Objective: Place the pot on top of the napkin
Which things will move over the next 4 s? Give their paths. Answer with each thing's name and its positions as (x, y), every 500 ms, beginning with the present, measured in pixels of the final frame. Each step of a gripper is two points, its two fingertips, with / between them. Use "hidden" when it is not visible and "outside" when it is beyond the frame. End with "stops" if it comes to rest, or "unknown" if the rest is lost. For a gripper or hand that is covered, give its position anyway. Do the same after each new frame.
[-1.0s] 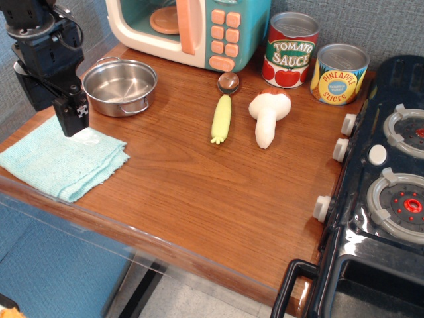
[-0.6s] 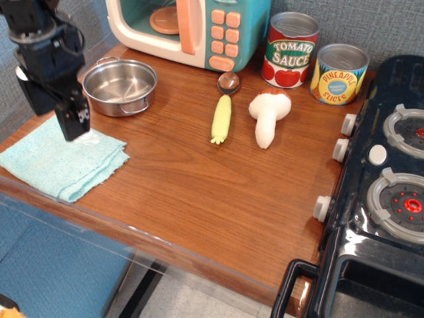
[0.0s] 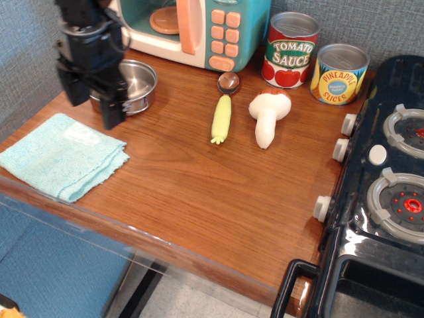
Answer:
small steel pot: (120, 87) (120, 87) (119, 87) (109, 86) (101, 64) (54, 93) (21, 118) (32, 136) (39, 146)
black robot gripper: (78, 103)/(113, 127) (119, 83)/(156, 98) (119, 95)/(157, 104) (131, 103)/(145, 107) (126, 77)/(136, 82) (85, 109)/(94, 114) (56, 138)/(64, 143) (52, 138)/(78, 152) (48, 136)/(86, 157)

